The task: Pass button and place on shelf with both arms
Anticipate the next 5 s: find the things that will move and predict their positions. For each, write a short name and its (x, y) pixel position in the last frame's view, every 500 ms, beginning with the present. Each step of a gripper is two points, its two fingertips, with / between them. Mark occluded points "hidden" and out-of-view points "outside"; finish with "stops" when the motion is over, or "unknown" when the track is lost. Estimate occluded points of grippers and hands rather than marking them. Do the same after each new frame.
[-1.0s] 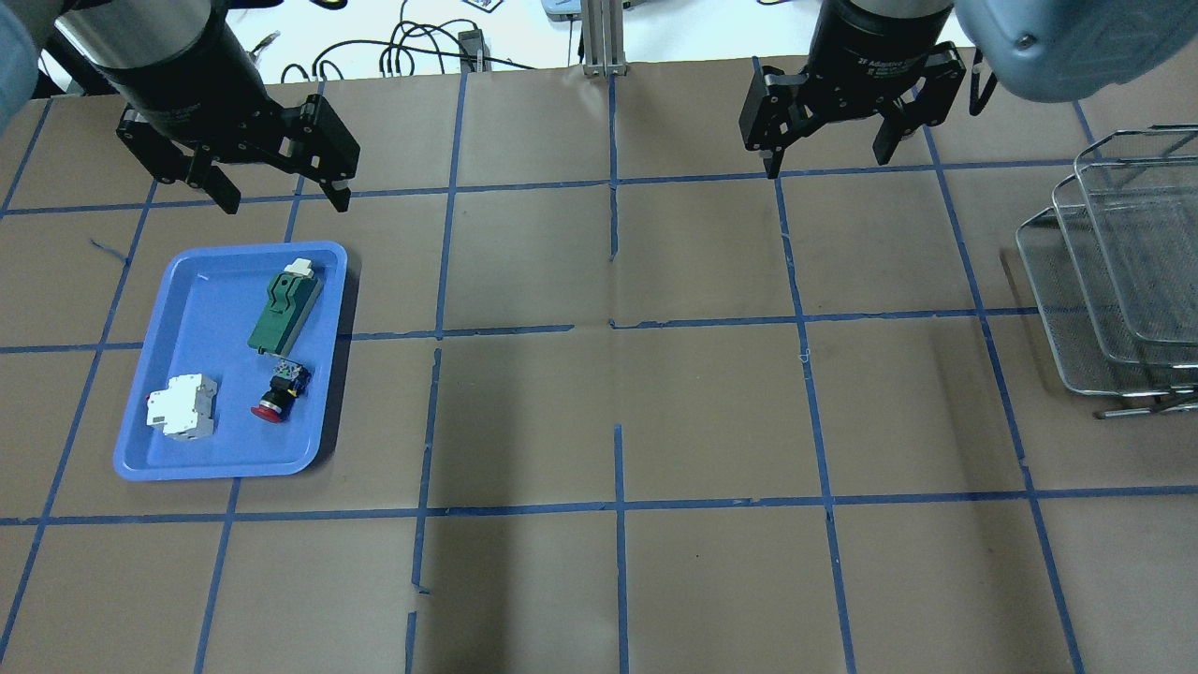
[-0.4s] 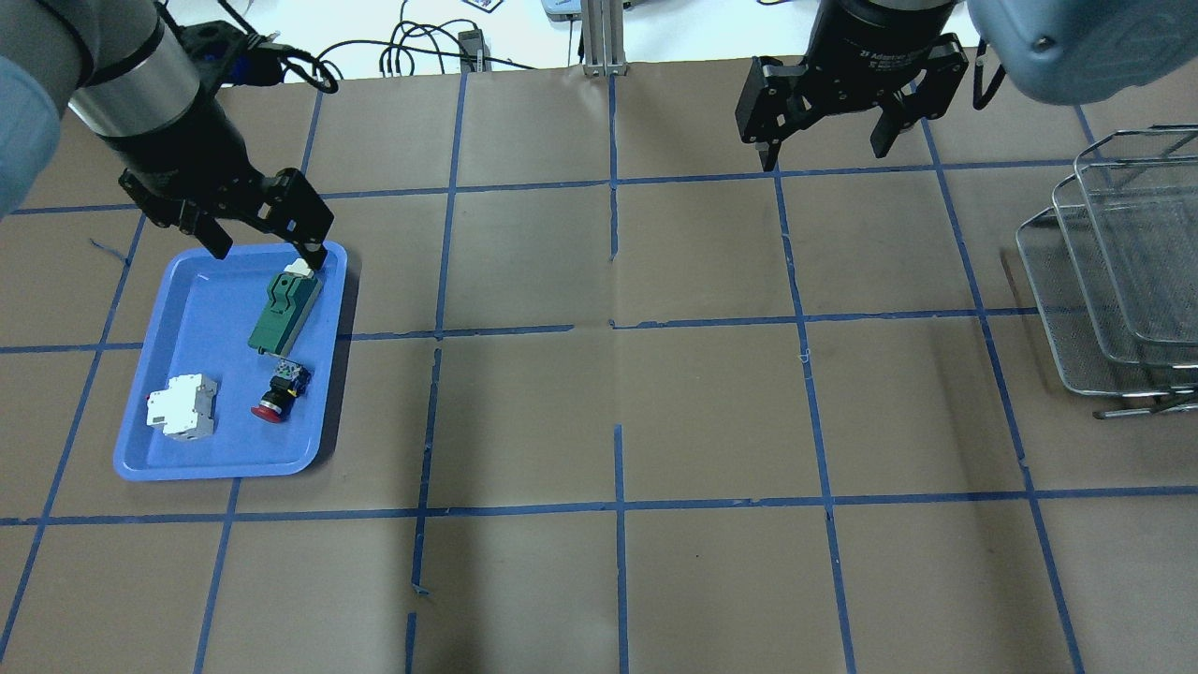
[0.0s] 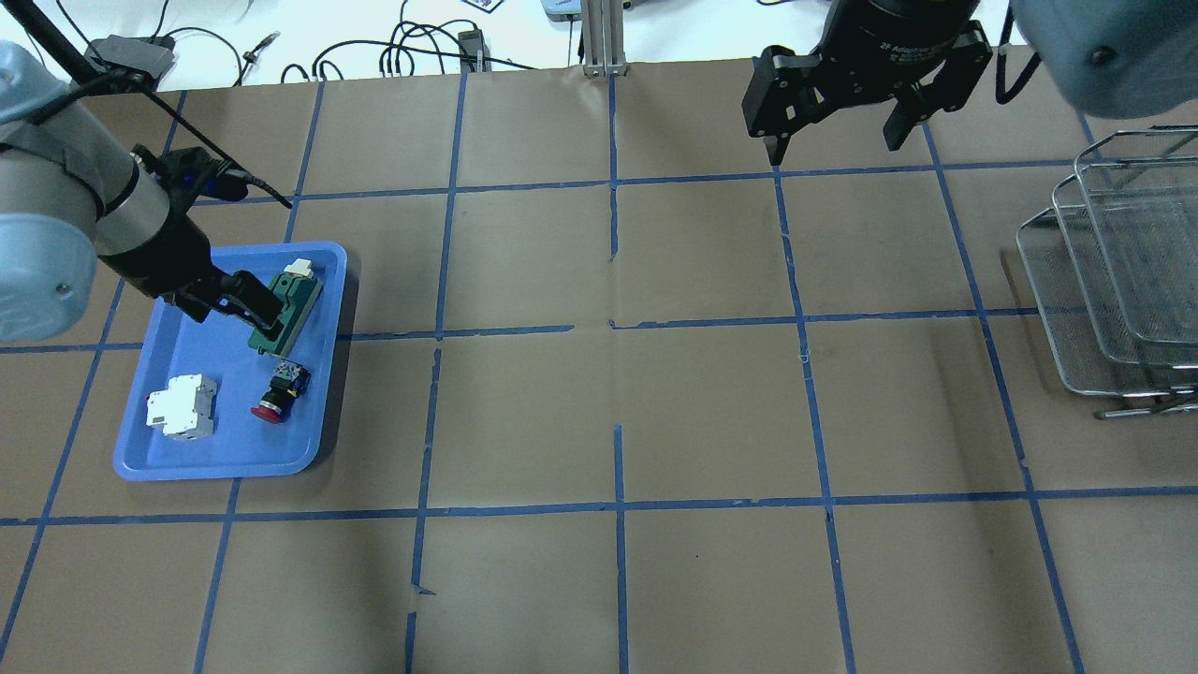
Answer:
red push button: (279, 391) (279, 391) (279, 391) (279, 391) (280, 380) (286, 342) (386, 268) (567, 301) (642, 273) (654, 273) (666, 273)
robot's left gripper: (209, 314)/(278, 329) (228, 373)/(285, 391) (243, 385)/(295, 405) (253, 394)/(298, 412) (268, 396)/(285, 403) (275, 354)/(293, 362) (378, 282)/(394, 298) (549, 303)/(557, 330) (616, 270)/(620, 299) (634, 272)/(637, 301) (645, 272)/(649, 301)
robot's right gripper: (777, 156)/(885, 143) (781, 159)/(892, 145) (785, 158)/(894, 144) (785, 158)/(895, 144) (785, 156)/(895, 143) (791, 154)/(899, 137) (900, 133)/(1006, 113) (1053, 136)/(1147, 122) (1025, 156)/(1085, 177) (893, 191)/(931, 232) (763, 228)/(795, 275)

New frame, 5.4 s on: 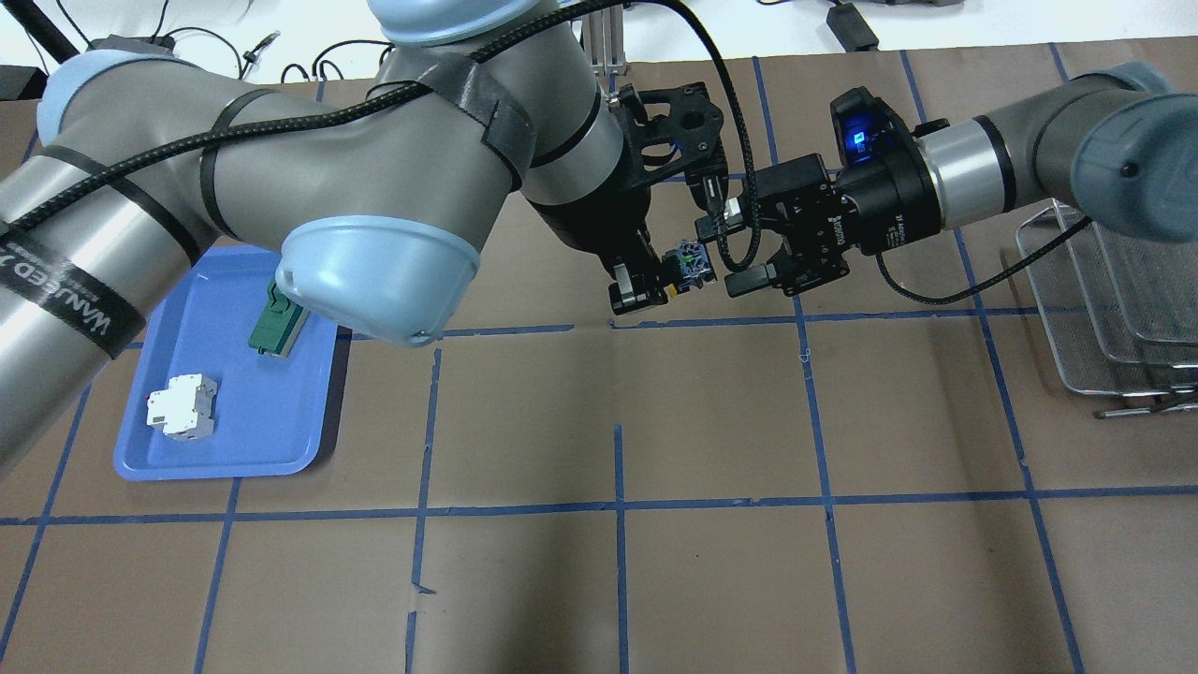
red push button: (676, 273) (676, 273) (674, 273) (674, 272) (700, 280) (858, 275) (1033, 240) hidden hidden hidden hidden
robot's left gripper: (649, 271)/(655, 300) (649, 271)/(655, 300) (648, 272)/(654, 301) (644, 265)/(654, 304) (623, 230)/(647, 313) (479, 212)/(515, 283) (337, 223)/(407, 270) (284, 252)/(371, 269) (262, 255)/(355, 265) (258, 246)/(352, 255) (254, 246)/(349, 255)
robot's right gripper: (699, 235)/(729, 285) (686, 239)/(716, 287) (687, 252)/(702, 274) (687, 252)/(700, 270) (702, 255)/(716, 272) (875, 265)/(898, 271) (1115, 200)/(1148, 195) outside outside outside (1077, 159)/(1184, 143)

